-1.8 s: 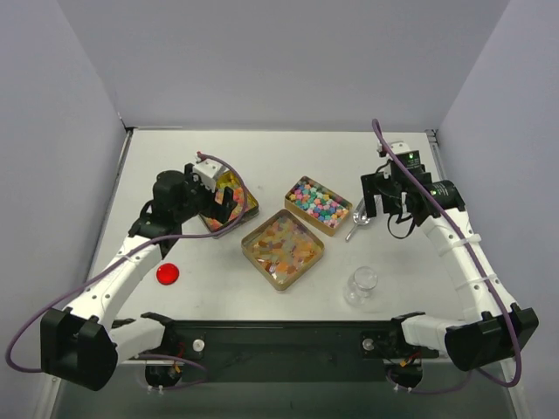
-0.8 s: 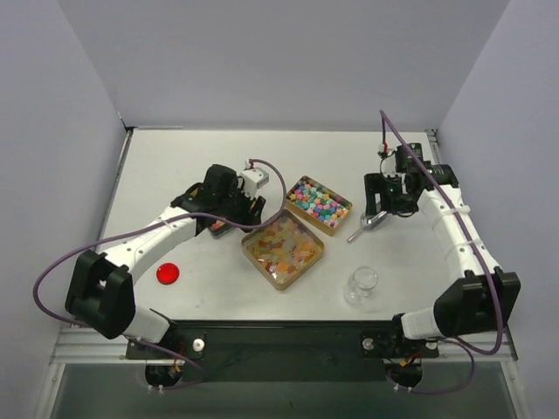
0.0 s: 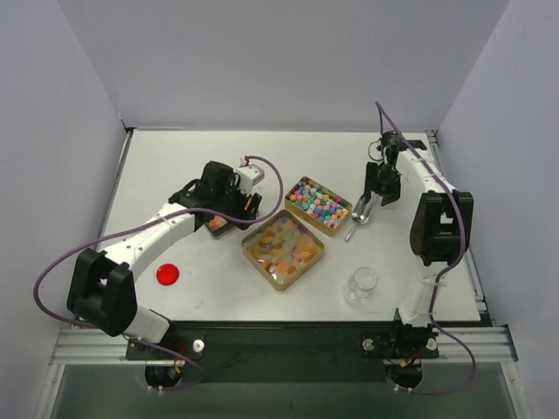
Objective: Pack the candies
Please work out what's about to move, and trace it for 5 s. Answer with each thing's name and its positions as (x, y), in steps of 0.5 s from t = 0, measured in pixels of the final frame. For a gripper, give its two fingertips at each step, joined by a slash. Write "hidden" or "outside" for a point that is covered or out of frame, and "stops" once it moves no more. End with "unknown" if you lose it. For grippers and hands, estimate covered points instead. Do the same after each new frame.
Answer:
metal scoop: (360, 216) (362, 215) (361, 199) (338, 197) (311, 201) (304, 203) (294, 201) (285, 192) (284, 187) (284, 189) (291, 180)
robot's left gripper: (240, 209)/(255, 220) (240, 210)/(255, 221) (249, 180)/(270, 189) (275, 165)/(283, 167) (285, 182)/(292, 186) (287, 187)/(289, 188) (270, 187)/(270, 187) (264, 181)/(264, 181) stops
robot's right gripper: (366, 202)/(381, 204) (374, 210)/(380, 210) (377, 203)/(379, 203) (333, 175)/(335, 174) (309, 184)/(310, 182) (301, 189)/(302, 186) (320, 198)/(331, 184) (312, 210)/(323, 193) (306, 202)/(313, 192) (301, 202)/(307, 191) (302, 201)/(305, 196)

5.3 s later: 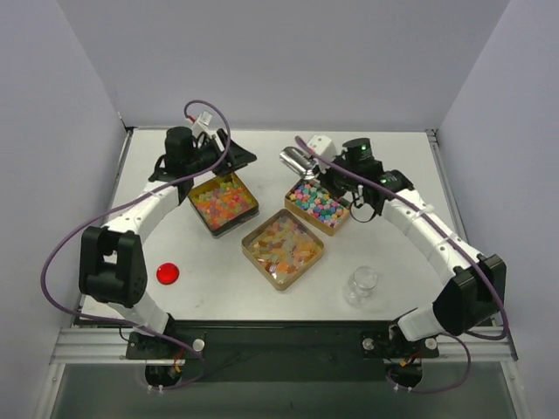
metal scoop: (302, 166) (368, 168) (412, 178) (420, 186) (418, 189) (411, 186) (395, 172) (379, 169) (373, 174) (370, 177) (366, 181)
clear plastic jar: (361, 285) (361, 285) (361, 285) (361, 285) (343, 284) (306, 282) (243, 274) (247, 273) (247, 276) (247, 282) (245, 289)
robot's left gripper: (247, 163)/(256, 157) (298, 203)/(307, 214) (341, 252)/(351, 267) (352, 262)/(360, 271) (354, 270)/(354, 270) (301, 254)/(301, 254) (245, 258)/(245, 258) (250, 253)/(250, 253) (252, 257)/(252, 257) (251, 270)/(251, 275) (251, 250)/(251, 273)
robot's right gripper: (323, 184)/(326, 180) (397, 184)/(402, 182) (421, 203)/(426, 203) (422, 211)/(428, 211) (421, 213)/(426, 213) (414, 212)/(419, 212) (398, 194)/(403, 193) (387, 189)/(392, 187) (382, 193)/(386, 192) (379, 194)/(384, 193) (378, 198)/(382, 195)

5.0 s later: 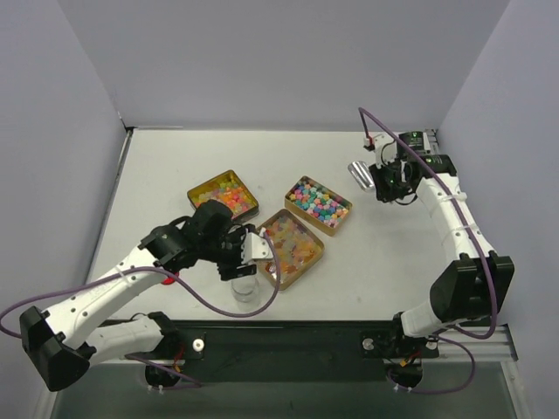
metal scoop: (366, 181) (353, 190) (353, 187) (350, 198) (343, 205) (329, 203) (318, 203) (308, 203) (297, 203) (294, 202) (286, 202)
rectangular tin of opaque multicolored candies: (318, 205) (318, 205) (318, 205) (318, 205) (318, 205) (317, 205) (312, 206) (304, 207) (299, 208) (296, 207) (290, 206)
robot's left gripper: (251, 250)/(251, 273) (271, 173)/(283, 190) (273, 174)/(286, 177) (255, 166)/(268, 165) (239, 167)/(252, 166) (233, 169)/(248, 168) (223, 163)/(241, 163) (215, 161)/(232, 162) (213, 185)/(213, 185) (236, 210)/(236, 210) (246, 216)/(246, 216)
robot's right gripper: (378, 198)/(382, 195) (371, 203)/(374, 200) (370, 198)/(373, 195) (362, 202)/(363, 197) (369, 203)/(370, 199) (354, 198)/(354, 193) (346, 206)/(346, 202) (335, 210)/(336, 206) (325, 205)/(325, 201) (320, 207)/(320, 203) (309, 211)/(309, 207)

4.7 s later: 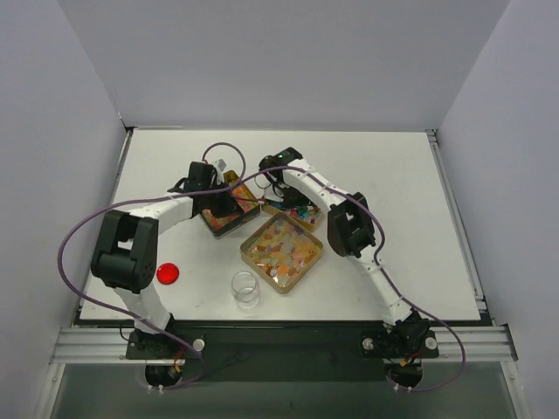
metal scoop: (292, 201) (282, 203) (281, 201) (280, 197) (279, 190) (270, 231) (263, 260) (260, 264) (256, 267) (252, 271) (248, 274)
robot's left gripper: (244, 213)/(244, 213) (247, 214)/(247, 214) (244, 211)/(244, 211) (247, 201)/(247, 201) (209, 168)/(211, 168) (183, 168)/(194, 165) (171, 189)/(194, 183) (167, 197)/(191, 192) stops
robot's right gripper: (317, 207)/(317, 203) (303, 215)/(303, 211) (304, 222)/(304, 218) (302, 210)/(303, 206) (308, 203)/(308, 199) (299, 228)/(298, 223) (295, 244)/(293, 240) (289, 246)/(286, 242) (286, 236)/(282, 233) (284, 235)/(279, 231) (283, 233)/(278, 229)

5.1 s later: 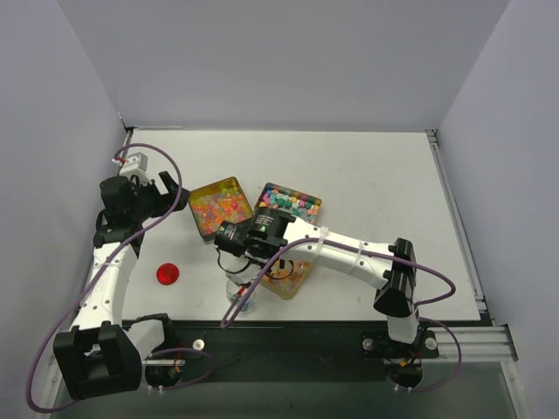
metal scoop: (248, 274) (244, 278) (257, 240) (254, 206) (256, 202) (305, 199) (343, 197) (345, 198) (347, 198) (338, 202) (323, 210)
rectangular tin of opaque multicolored candies: (287, 208) (287, 208) (287, 208) (287, 208) (287, 208) (287, 208) (288, 207) (290, 206) (292, 204) (296, 189) (297, 190)
large gold tin of pale orange candies: (279, 258) (279, 258) (279, 258) (279, 258) (279, 258) (279, 258) (280, 258) (281, 254) (283, 250) (296, 234) (300, 234)
robot's left gripper: (164, 197)/(188, 192) (164, 197)/(188, 192) (183, 193)/(202, 191) (223, 204)/(235, 205) (223, 207)/(233, 202) (215, 188)/(230, 195) (253, 230)/(263, 240) (262, 229)/(264, 231) (263, 226)/(263, 226) (268, 220)/(268, 220) (248, 197)/(265, 192)
robot's right gripper: (283, 233)/(278, 229) (280, 234)/(275, 231) (287, 219)/(284, 215) (291, 197)/(290, 191) (268, 203)/(267, 197) (328, 201)/(329, 195) (372, 206)/(374, 201) (382, 209)/(385, 204) (369, 206)/(372, 202) (361, 206)/(362, 201) (351, 199)/(349, 194)

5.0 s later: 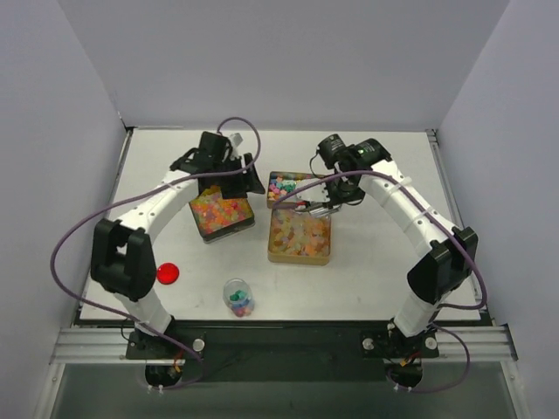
metal scoop: (323, 209) (316, 215) (304, 221) (296, 227) (295, 228) (303, 228) (304, 232) (297, 238) (291, 242) (290, 245) (287, 258)
large gold tin of pale orange candies: (300, 234) (300, 234) (300, 234) (300, 234) (299, 234) (299, 235) (297, 237) (288, 244) (283, 248) (281, 252) (281, 264)
robot's left gripper: (248, 197)/(265, 192) (226, 189)/(248, 190) (212, 189)/(237, 191) (215, 191)/(240, 194) (217, 193)/(241, 195) (217, 194)/(241, 196) (217, 195)/(241, 197) (218, 196)/(241, 198) (238, 224)/(238, 224) (249, 241)/(249, 241) (253, 244)/(253, 244)
robot's right gripper: (351, 199)/(349, 194) (334, 185)/(331, 182) (326, 190)/(322, 188) (322, 199)/(318, 196) (323, 206)/(319, 202) (331, 207)/(328, 203) (336, 206)/(333, 203) (324, 213)/(321, 210) (318, 217)/(315, 214) (315, 219)/(312, 216) (313, 225)/(310, 222)

